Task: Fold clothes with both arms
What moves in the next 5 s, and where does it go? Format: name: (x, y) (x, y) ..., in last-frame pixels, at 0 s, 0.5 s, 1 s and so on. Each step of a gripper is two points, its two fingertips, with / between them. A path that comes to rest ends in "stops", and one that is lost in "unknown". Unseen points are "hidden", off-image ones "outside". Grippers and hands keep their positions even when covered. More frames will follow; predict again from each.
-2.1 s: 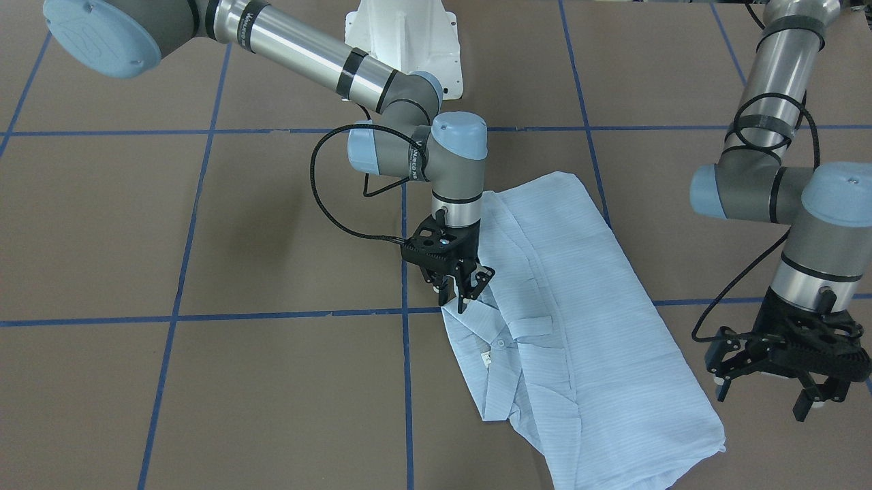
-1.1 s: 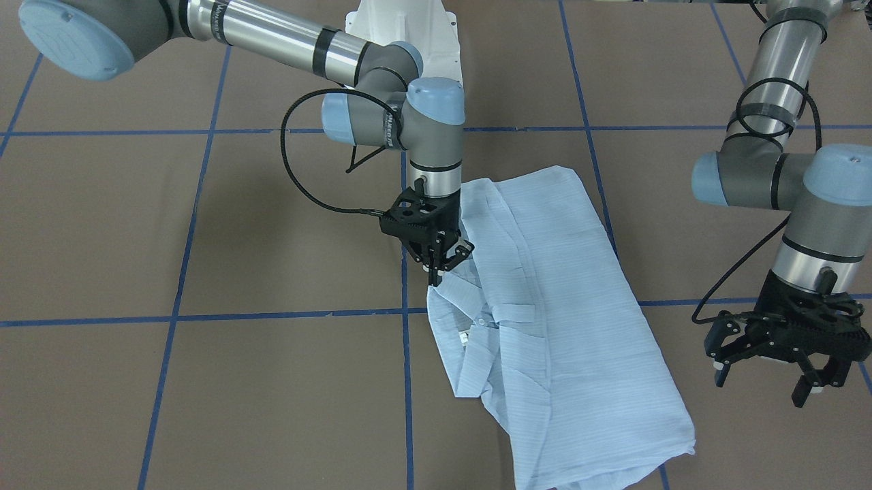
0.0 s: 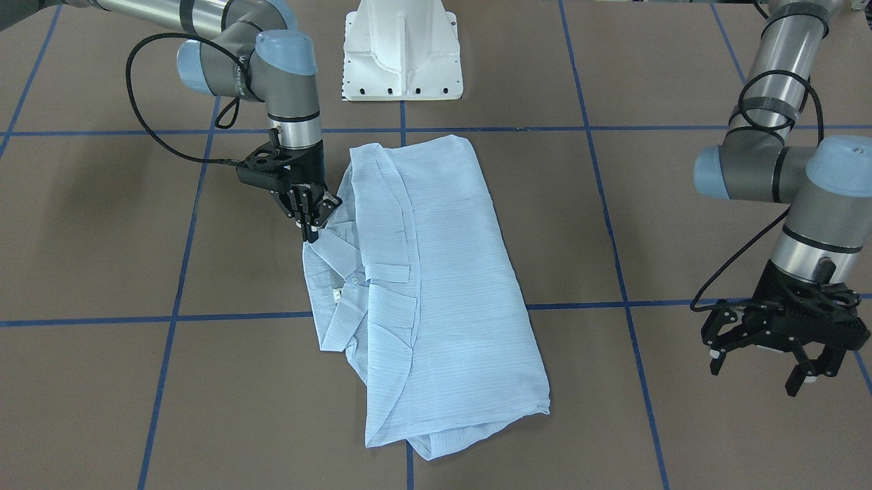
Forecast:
robot's right gripper: (313, 242)/(311, 241) (361, 231)/(323, 226) (427, 233)/(379, 227) (424, 218)/(383, 217) (419, 191)/(390, 193) (410, 184)/(386, 185) (402, 181)/(386, 182) (398, 181)/(384, 182) (401, 179)/(387, 179) stops

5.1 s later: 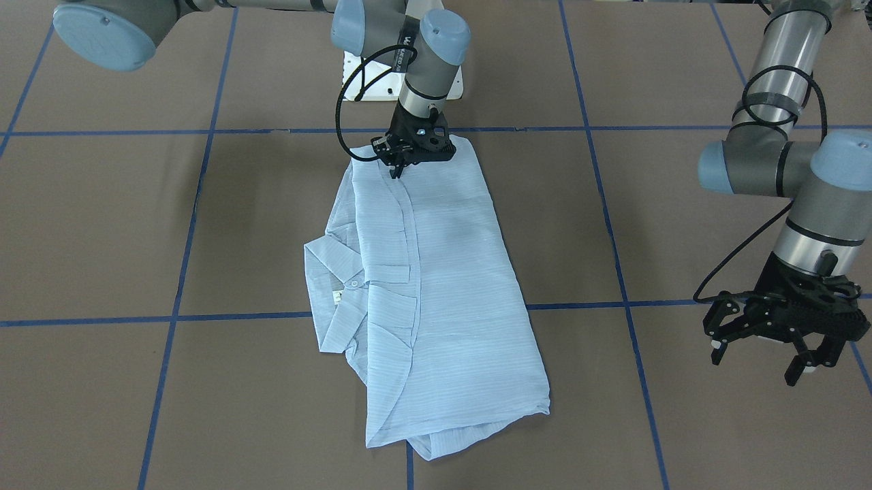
robot's left gripper: (785, 382)/(716, 362) (783, 381)/(715, 362) (782, 381)/(714, 361) (782, 381)/(714, 361) (783, 380)/(714, 360) (783, 378)/(715, 358) (784, 376)/(716, 357) (784, 376)/(717, 357) (784, 376)/(716, 357) (783, 376)/(716, 357) (723, 326)/(665, 305)
robot's right gripper: (399, 176)/(390, 176) (378, 172)/(377, 172) (323, 175)/(323, 175) (300, 183)/(294, 183) (324, 191)/(284, 186) (361, 223)/(313, 220) (358, 226)/(312, 225) (352, 224)/(307, 225) (323, 241)/(276, 242) (242, 259)/(188, 261) (263, 253)/(206, 257)

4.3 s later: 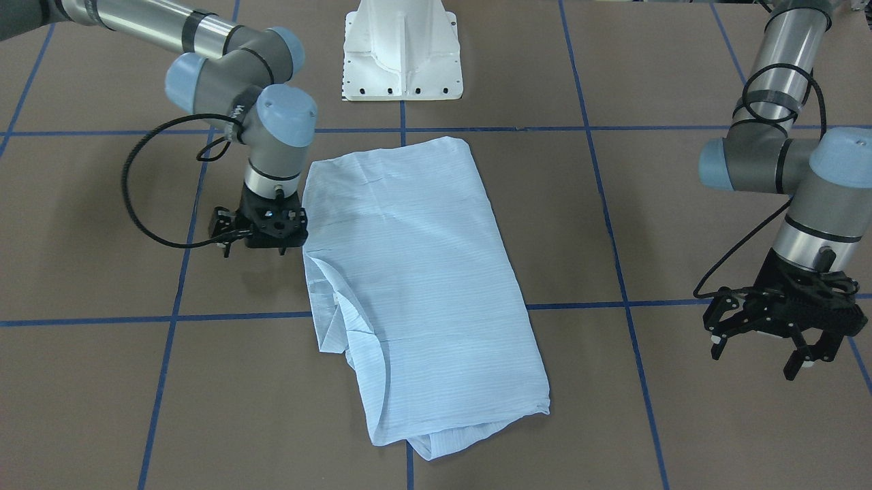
robot's left gripper: (784, 376)/(716, 357) (766, 365)/(701, 346) (647, 252)/(599, 230) (544, 186)/(505, 172) (495, 165)/(455, 158) (488, 160)/(453, 156) (482, 159)/(451, 156) (477, 158)/(452, 155) (467, 159)/(467, 159) stops
robot's right gripper: (277, 253)/(227, 255) (241, 258)/(184, 262) (278, 247)/(224, 252) (259, 236)/(211, 242) (256, 235)/(209, 241) (258, 235)/(211, 241) (261, 234)/(214, 240) (262, 233)/(215, 239) (264, 232)/(218, 238) (289, 219)/(247, 220) (359, 174)/(327, 163)

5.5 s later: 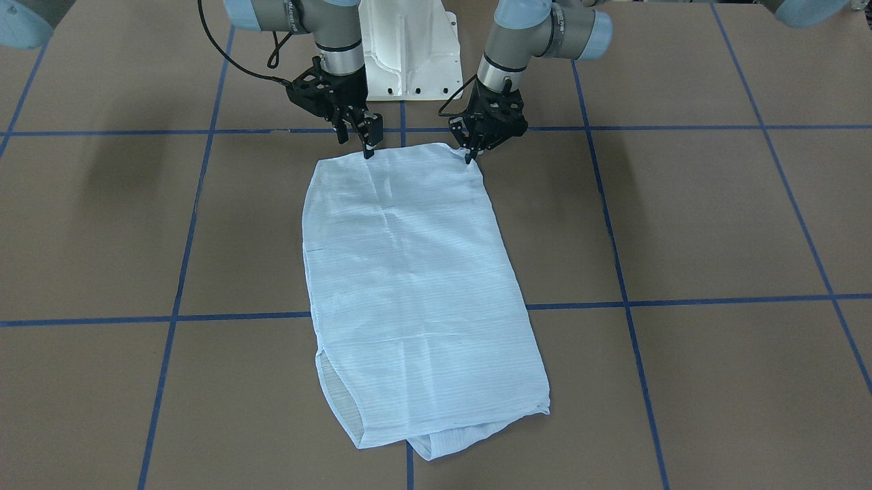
light blue shirt: (418, 297) (418, 297) (418, 297) (418, 297) (418, 297) (418, 264) (417, 227) (417, 195) (421, 217) (424, 238) (428, 259)
robot's left gripper: (469, 162)/(468, 162) (468, 162)/(468, 162) (467, 161)/(467, 161) (467, 162)/(467, 161) (467, 161)/(467, 161) (462, 152)/(461, 152) (455, 99)/(455, 99) (457, 50)/(457, 50) (482, 132)/(482, 132) (512, 227)/(512, 227) (522, 269)/(522, 269)
robot's right gripper: (369, 157)/(345, 144) (378, 165)/(356, 151) (378, 171)/(355, 156) (378, 171)/(358, 158) (374, 170)/(372, 168) (376, 171)/(375, 170) (362, 120)/(361, 120) (366, 85)/(365, 85) (396, 142)/(395, 142) (416, 214)/(415, 214) (431, 274)/(430, 273)

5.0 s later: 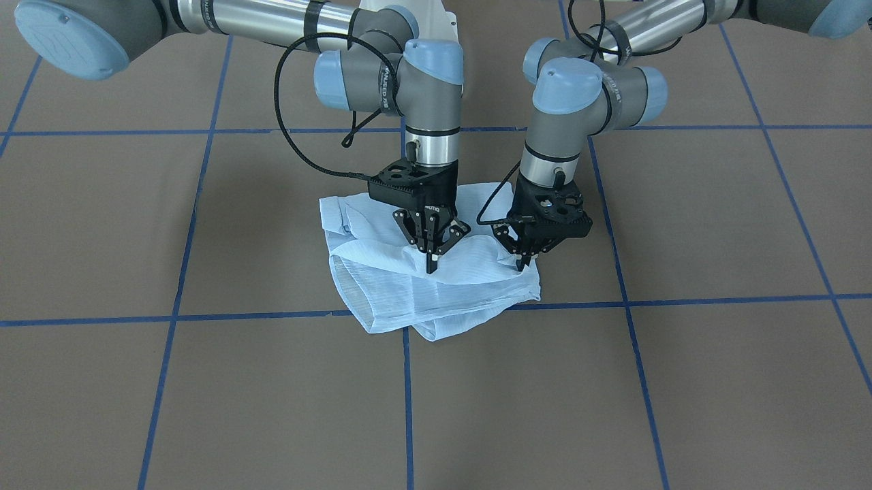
light blue shirt: (428, 259) (431, 262) (433, 266) (433, 270) (433, 274) (433, 274) (434, 273) (434, 272) (437, 274) (441, 276) (444, 279)
robot's left gripper: (522, 268)/(522, 268) (524, 273)/(523, 273) (528, 276)/(527, 276) (561, 283)/(523, 279) (543, 268)/(494, 262) (548, 300)/(501, 297) (542, 322)/(502, 319) (536, 322)/(507, 320) (532, 315)/(531, 315) (558, 328)/(557, 328) (568, 333)/(560, 333)
robot's right gripper: (430, 271)/(429, 271) (435, 298)/(434, 297) (442, 304)/(438, 303) (459, 317)/(418, 310) (427, 314)/(372, 309) (422, 314)/(368, 308) stops

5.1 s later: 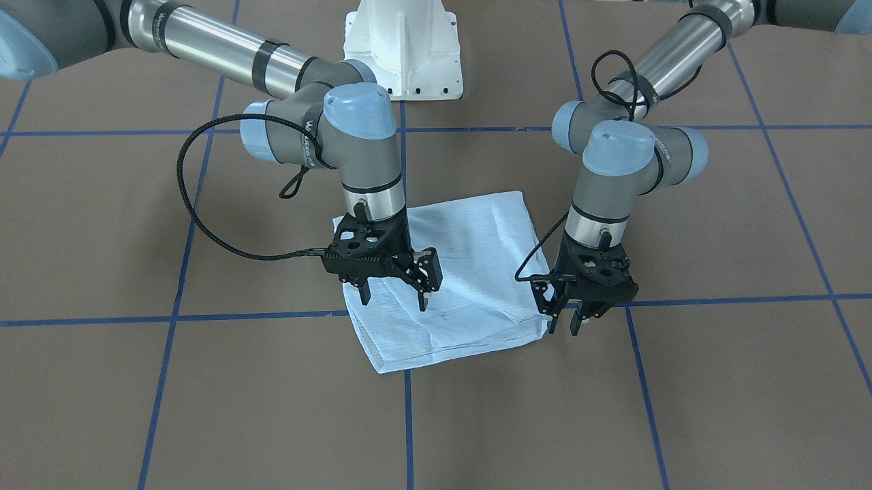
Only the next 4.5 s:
robot's left gripper: (571, 332)/(552, 330) (611, 303)/(557, 289) (771, 259)/(707, 235) outside/(867, 196) outside outside outside stops
robot's right gripper: (422, 309)/(369, 303) (383, 325)/(327, 319) (148, 319)/(76, 325) outside outside outside stops

